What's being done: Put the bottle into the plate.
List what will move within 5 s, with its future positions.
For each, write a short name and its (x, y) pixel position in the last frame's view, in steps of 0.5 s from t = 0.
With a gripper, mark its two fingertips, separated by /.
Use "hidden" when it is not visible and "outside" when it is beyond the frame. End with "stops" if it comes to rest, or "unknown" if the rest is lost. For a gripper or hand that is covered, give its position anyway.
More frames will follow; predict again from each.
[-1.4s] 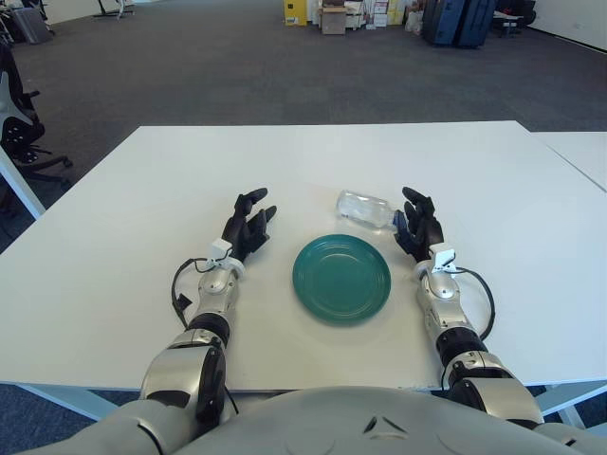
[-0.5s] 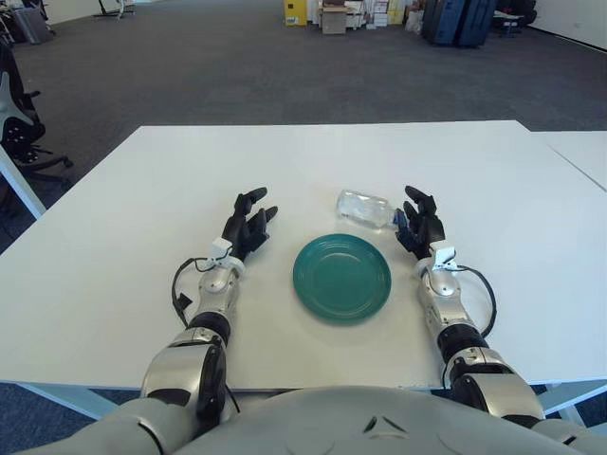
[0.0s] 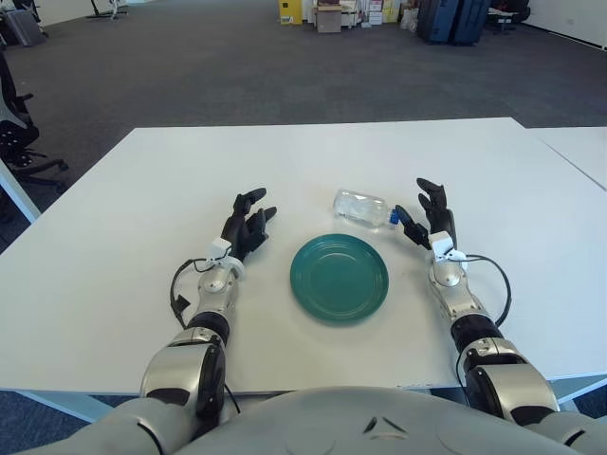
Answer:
clear plastic bottle with blue cap: (366, 209) (366, 209) (366, 209) (366, 209) (366, 209) (366, 209) (367, 209) (368, 209) (369, 209) (370, 209) (375, 201)
right gripper: (396, 206)/(417, 179) (376, 201)/(393, 167) (355, 197)/(368, 155) (341, 204)/(348, 160) (338, 215)/(342, 174) (338, 220)/(342, 180) (341, 221)/(345, 184) (346, 223)/(351, 189) (351, 225)/(353, 192) (355, 227)/(354, 193) (359, 218)/(359, 185)

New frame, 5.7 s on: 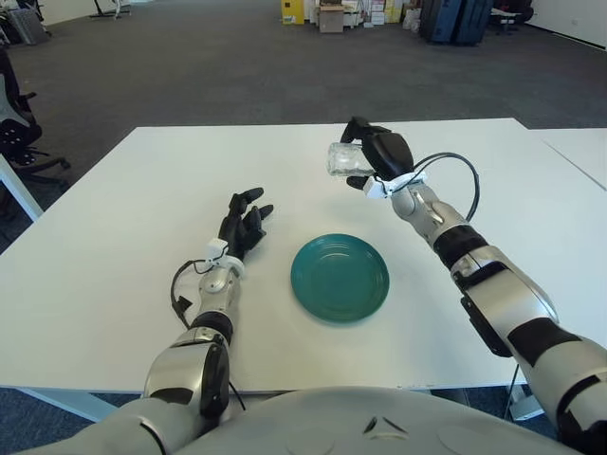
clear plastic bottle with blue cap: (361, 160) (351, 175) (341, 204) (341, 236) (342, 256) (343, 267) stops
left gripper: (272, 207)/(263, 190) (264, 202)/(260, 189) stops
right gripper: (347, 180)/(342, 141) (340, 197)/(329, 158) (333, 227)/(320, 189) (336, 259)/(318, 220) (340, 280)/(321, 240) (343, 291)/(321, 251) (342, 295)/(318, 255) (337, 292)/(315, 244) (335, 279)/(311, 220) (340, 256)/(320, 187) (375, 196)/(378, 141)

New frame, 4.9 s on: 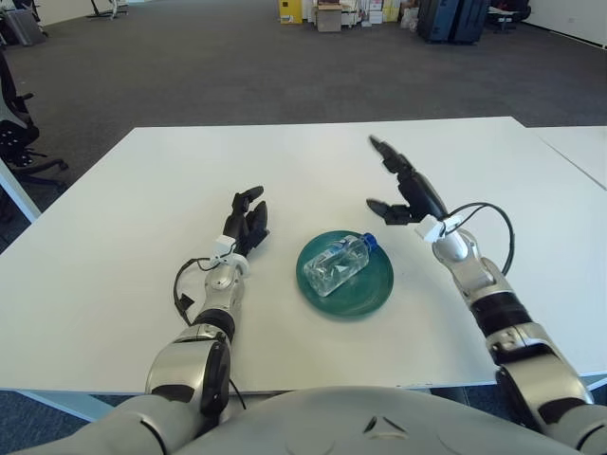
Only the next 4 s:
right gripper: (367, 201)/(370, 136) (409, 178)/(413, 159) (389, 193)/(397, 176) (382, 197)/(392, 180) (381, 199)/(390, 182) (383, 199)/(392, 182) stops

